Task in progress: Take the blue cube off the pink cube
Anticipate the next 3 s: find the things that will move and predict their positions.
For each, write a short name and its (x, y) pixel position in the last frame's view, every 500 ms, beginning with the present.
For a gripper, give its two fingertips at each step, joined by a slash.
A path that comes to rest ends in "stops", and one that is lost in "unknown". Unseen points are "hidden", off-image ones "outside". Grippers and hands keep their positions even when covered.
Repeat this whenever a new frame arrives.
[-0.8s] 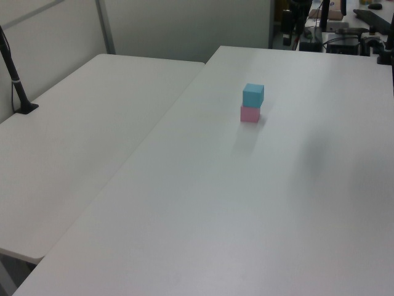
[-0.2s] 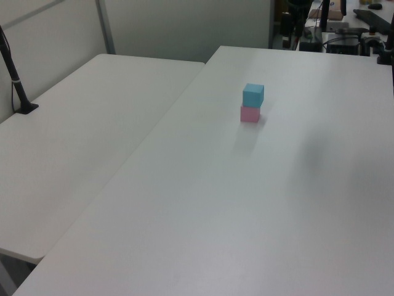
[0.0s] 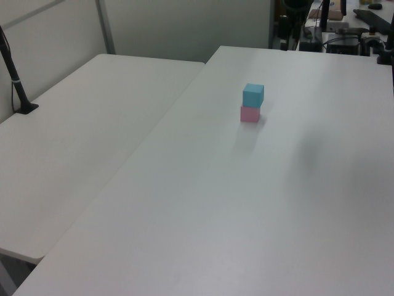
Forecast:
blue cube: (253, 96) (253, 96) (253, 96) (253, 95) (250, 95) (245, 112) (245, 131)
gripper: (295, 39)/(284, 51) (274, 60)/(264, 72) (262, 79)/(253, 91) (259, 86)/(252, 98) (254, 88)/(249, 96) (247, 103)/(242, 112) (247, 119)/(238, 133)

